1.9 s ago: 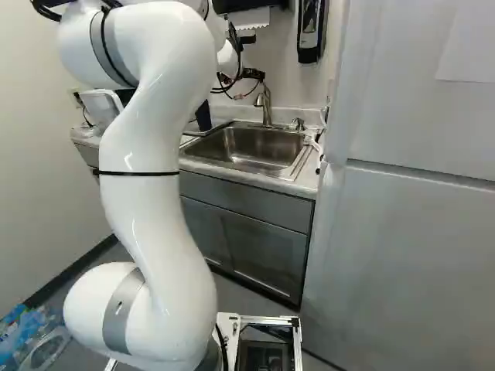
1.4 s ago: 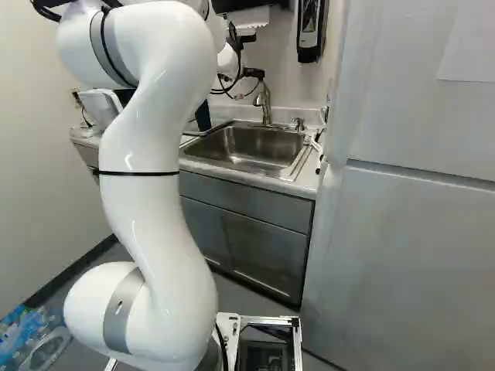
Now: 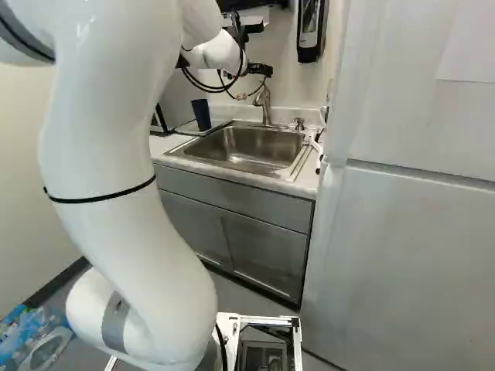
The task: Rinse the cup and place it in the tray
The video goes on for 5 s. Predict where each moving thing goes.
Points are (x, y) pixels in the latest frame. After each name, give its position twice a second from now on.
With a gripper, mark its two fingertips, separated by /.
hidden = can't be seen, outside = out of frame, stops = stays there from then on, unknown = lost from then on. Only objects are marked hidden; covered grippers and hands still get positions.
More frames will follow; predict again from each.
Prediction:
black gripper with orange fingertips: (233, 77)/(268, 77) (233, 86)/(268, 87) (230, 104)/(266, 106) (226, 120)/(264, 123) (225, 126)/(261, 128) stops

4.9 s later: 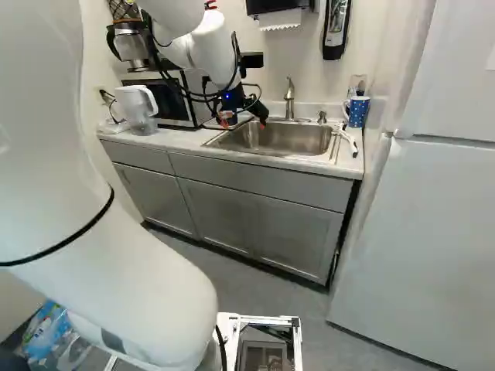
black gripper with orange fingertips: (225, 127)/(261, 128) (225, 127)/(261, 128) (225, 127)/(261, 128) (225, 127)/(261, 128) (225, 128)/(261, 129) (225, 132)/(261, 133) (223, 138)/(259, 140) (221, 146)/(257, 148) (218, 154)/(254, 157) (215, 162)/(251, 165) (212, 169)/(248, 172)

